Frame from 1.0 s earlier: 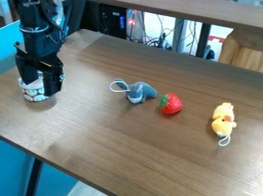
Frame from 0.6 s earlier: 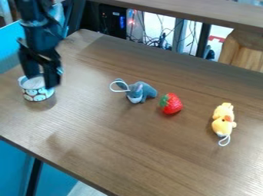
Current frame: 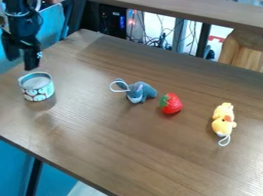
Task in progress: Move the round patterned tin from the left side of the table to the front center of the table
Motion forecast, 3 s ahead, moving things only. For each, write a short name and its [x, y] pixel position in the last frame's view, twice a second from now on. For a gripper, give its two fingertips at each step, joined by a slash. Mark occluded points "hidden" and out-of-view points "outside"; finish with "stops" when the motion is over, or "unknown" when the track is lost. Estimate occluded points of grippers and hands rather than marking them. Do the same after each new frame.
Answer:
round patterned tin: [37, 87] [37, 87] [40, 90] [66, 113] [92, 135] [101, 137] [110, 140]
black robot gripper: [13, 60]/[30, 69] [10, 65]/[28, 75] [13, 77]/[30, 90] [36, 100]/[55, 113] [59, 122]/[80, 136] [61, 119]/[85, 129] [64, 116]/[90, 123]

